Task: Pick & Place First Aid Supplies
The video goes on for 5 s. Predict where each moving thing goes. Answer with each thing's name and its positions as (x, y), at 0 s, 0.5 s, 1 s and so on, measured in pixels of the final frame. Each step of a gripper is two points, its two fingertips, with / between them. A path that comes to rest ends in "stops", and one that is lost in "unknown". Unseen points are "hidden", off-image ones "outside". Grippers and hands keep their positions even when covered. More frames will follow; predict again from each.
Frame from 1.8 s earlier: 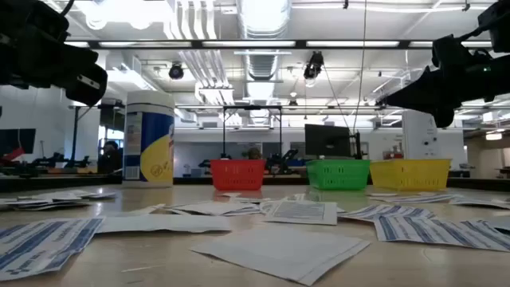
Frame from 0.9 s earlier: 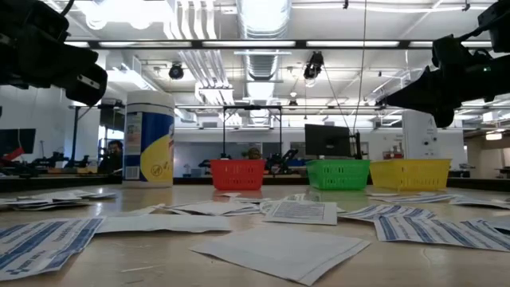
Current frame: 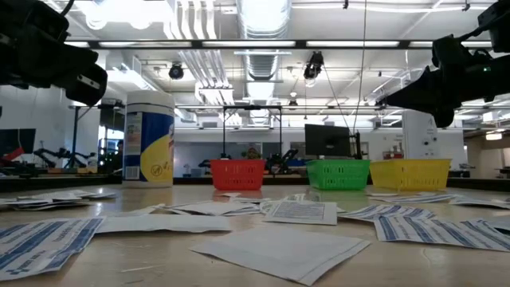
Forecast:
robot's left gripper: (94, 74)/(94, 74) (94, 74)/(94, 74) (94, 74)/(94, 74) (94, 74)/(94, 74) (94, 74)/(94, 74) (94, 74)/(94, 74) (94, 74)/(94, 74) (112, 77)/(112, 77) (118, 69)/(118, 69) stops
robot's right gripper: (387, 102)/(387, 103) (387, 102)/(387, 103) (387, 102)/(387, 103) (387, 102)/(387, 103) (387, 102)/(387, 103) (387, 101)/(387, 102) (387, 101)/(387, 102) (387, 101)/(387, 102) (386, 101)/(387, 102) (386, 100)/(387, 101) (386, 88)/(386, 96)

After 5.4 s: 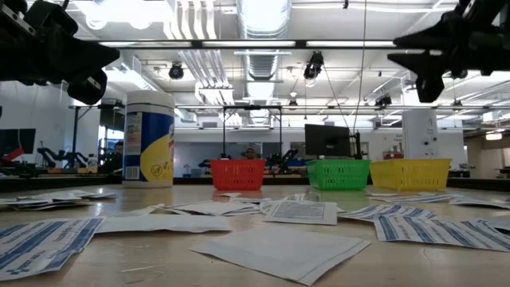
robot's right gripper: (392, 44)/(387, 56) (407, 70)/(403, 79) (409, 98)/(405, 105) (416, 115)/(409, 120) (412, 123)/(401, 126) (413, 173)/(401, 170) (406, 190)/(395, 186) (402, 195)/(395, 192) (405, 194)/(398, 191) (405, 194)/(404, 194) (405, 188)/(405, 188)

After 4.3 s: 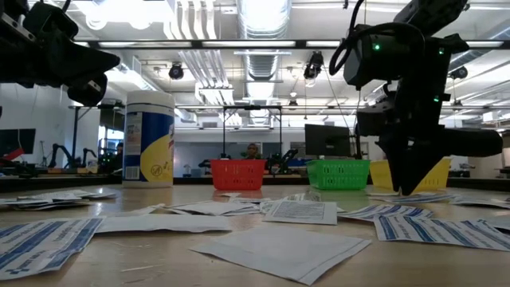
robot's left gripper: (117, 75)/(117, 75) (117, 78)/(117, 78) (117, 79)/(116, 79) (117, 80)/(117, 79) (118, 81)/(118, 81) (118, 81)/(118, 81) (118, 81)/(118, 81) (118, 81)/(118, 81) (118, 81)/(118, 81) (116, 88)/(116, 88) (114, 90)/(114, 90)
robot's right gripper: (406, 195)/(400, 192) (407, 195)/(407, 195) (397, 173)/(396, 173) (380, 125)/(380, 125) (384, 113)/(384, 113) (403, 148)/(403, 148) (411, 168)/(411, 168) (412, 171)/(412, 171) (406, 169)/(410, 166) (399, 149)/(404, 146) (394, 129)/(398, 129)

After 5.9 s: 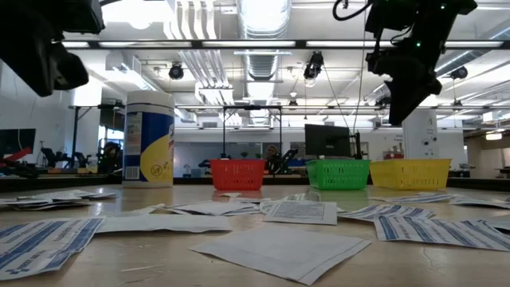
small blue and white wipe packet: (98, 195) (98, 195) (98, 195) (98, 195) (102, 195) (105, 195) (103, 195) (125, 195) (163, 197) (179, 196) (189, 196)
white printed sachet: (62, 195) (62, 195) (62, 195) (60, 195) (61, 196) (61, 196) (65, 197) (86, 199) (110, 202) (133, 201) (147, 200)
robot's left gripper: (47, 89)/(47, 89) (28, 113)/(28, 113) (23, 163)/(23, 163) (36, 193)/(36, 193) (50, 191)/(50, 191) (71, 180)/(71, 180) (69, 197)/(69, 197) (95, 197)/(95, 197) (120, 211)/(120, 211) (149, 194)/(149, 194) (173, 171)/(173, 171)
robot's right gripper: (393, 124)/(395, 124) (392, 119)/(394, 120) (366, 101)/(368, 103) (341, 91)/(342, 94) (339, 97)/(340, 102) (339, 96)/(340, 101) (326, 105)/(327, 109) (293, 139)/(295, 142) (271, 138)/(273, 142) (258, 126)/(261, 130) (254, 122)/(260, 131)

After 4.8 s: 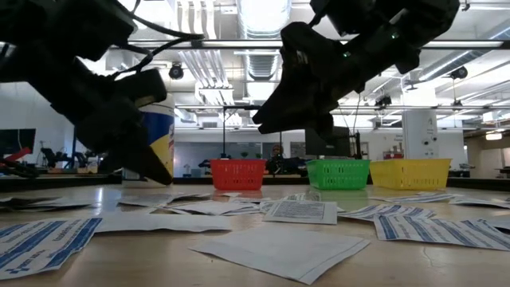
robot's left gripper: (169, 177)/(169, 177) (161, 162)/(161, 162) (145, 148)/(145, 148) (148, 156)/(148, 156) (155, 165)/(155, 165) (155, 194)/(155, 194) (155, 195)/(155, 195) (154, 196)/(154, 196) (156, 194)/(156, 194) (152, 197)/(152, 197) (151, 199)/(151, 199)
robot's right gripper: (254, 123)/(260, 131) (245, 108)/(251, 118) (226, 77)/(232, 88) (212, 102)/(219, 112) (210, 120)/(218, 129) (190, 156)/(200, 163) (181, 178)/(191, 187) (188, 185)/(198, 193) (186, 183)/(195, 192) (186, 179)/(195, 191) (191, 186)/(200, 197)

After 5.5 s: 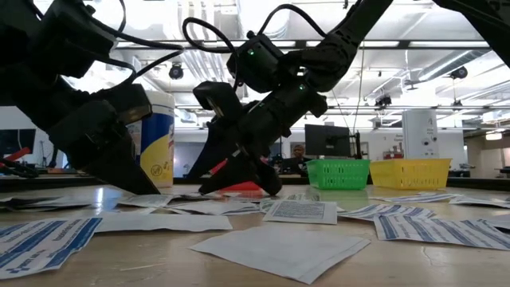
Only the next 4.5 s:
small blue and white wipe packet: (190, 195) (190, 195) (191, 194) (195, 191) (195, 187) (193, 185) (190, 178) (215, 157) (258, 141) (305, 126)
white printed sachet: (146, 200) (148, 200) (151, 199) (157, 199) stops
robot's left gripper: (151, 198)/(151, 198) (157, 193)/(157, 193) (163, 193)/(163, 193) (169, 195)/(169, 195) (172, 193)/(172, 193) (177, 178)/(177, 178) (177, 145)/(177, 145) (172, 112)/(172, 112) (174, 106)/(174, 106) (176, 106)/(176, 106)
robot's right gripper: (194, 191)/(204, 202) (195, 195)/(206, 206) (190, 189)/(201, 201) (192, 191)/(200, 200) (195, 195)/(196, 196) (201, 188)/(201, 188) (200, 176)/(200, 176) (223, 155)/(223, 156) (281, 143)/(281, 143) (312, 127)/(312, 127)

